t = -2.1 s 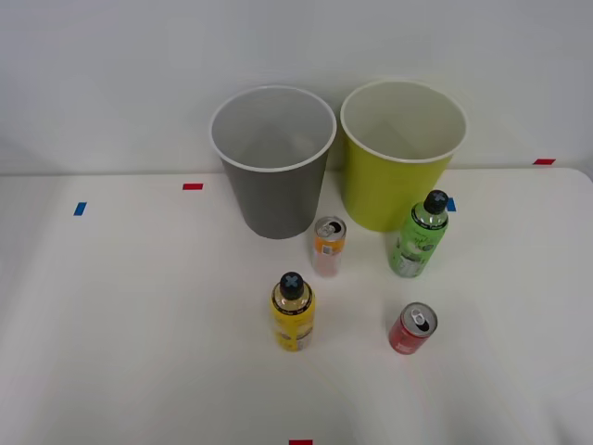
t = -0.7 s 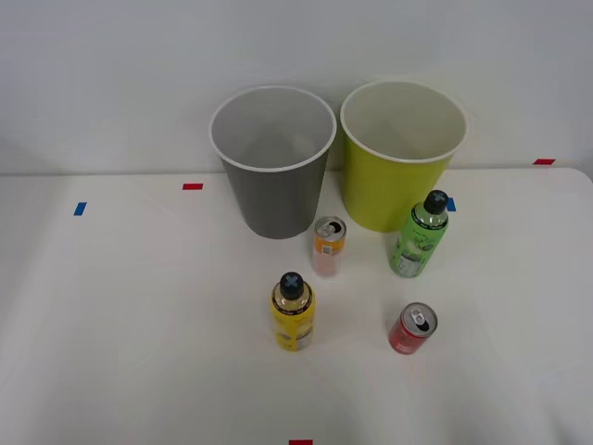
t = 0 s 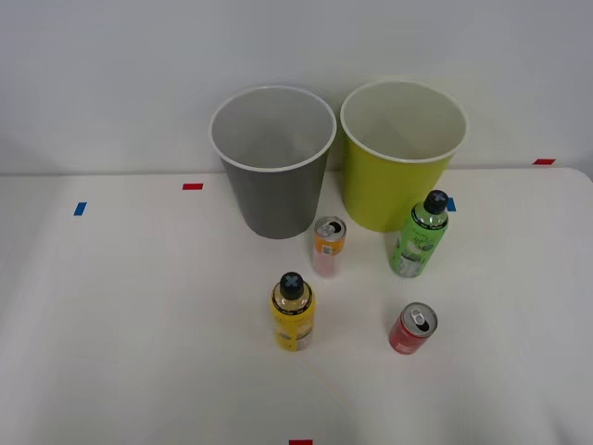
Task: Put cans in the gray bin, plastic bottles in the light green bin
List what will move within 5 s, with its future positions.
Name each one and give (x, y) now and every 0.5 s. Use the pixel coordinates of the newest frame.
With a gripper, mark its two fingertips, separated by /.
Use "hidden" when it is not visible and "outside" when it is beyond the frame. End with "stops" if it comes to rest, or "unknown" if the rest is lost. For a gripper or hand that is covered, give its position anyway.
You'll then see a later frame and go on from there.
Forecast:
right gripper: outside outside outside outside outside (523, 443)/(588, 442) (472, 436)/(534, 405) (436, 397)/(495, 363) (409, 365)/(467, 334) (387, 340)/(444, 313) (378, 326)/(437, 302)

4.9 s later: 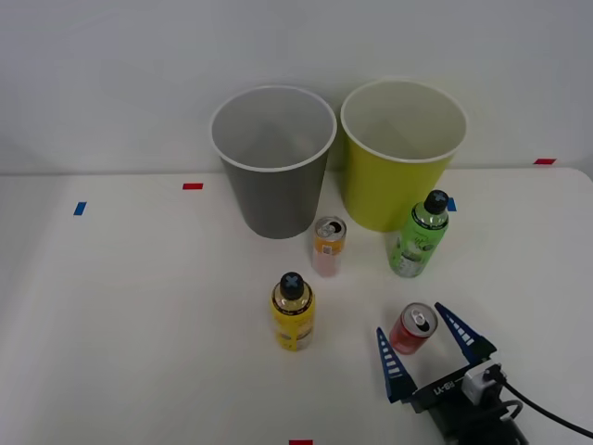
red soda can: (412, 328) (412, 328) (412, 328) (412, 328) (413, 328) (415, 326) (426, 326) (440, 318) (427, 269) (387, 192) (343, 115)
right gripper: (378, 327)/(436, 302) (380, 320)/(438, 297) (377, 320)/(436, 296) (376, 320)/(435, 296) (381, 317)/(430, 297) (392, 310)/(419, 298) (407, 310)/(429, 303) (425, 302)/(445, 299) (414, 249)/(435, 249) (375, 168)/(396, 168) (328, 87)/(350, 88)

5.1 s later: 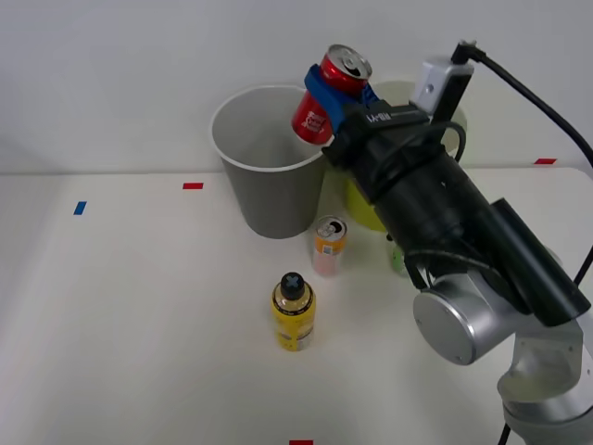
red soda can: (331, 95) (295, 64) (282, 63) (272, 63) (272, 62) hidden hidden hidden hidden hidden hidden
right gripper: (314, 65)/(336, 67) (278, 37)/(302, 41) (263, 37)/(288, 39) (251, 39)/(276, 39) (251, 36)/(282, 37) (245, 34)/(287, 35) (239, 31)/(291, 34) (236, 29)/(301, 32) (248, 14)/(314, 21) (288, 22)/(349, 36) (354, 112)/(413, 119)

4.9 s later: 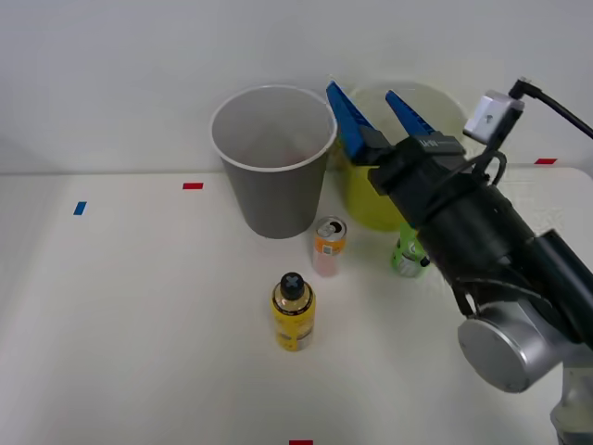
right gripper: (331, 82)/(389, 91) (418, 195)/(479, 196) (478, 298)/(555, 295) (500, 352)/(579, 348) (508, 390)/(583, 384) (517, 428)/(588, 420) (521, 434)/(590, 424) (523, 437)/(591, 425) stops

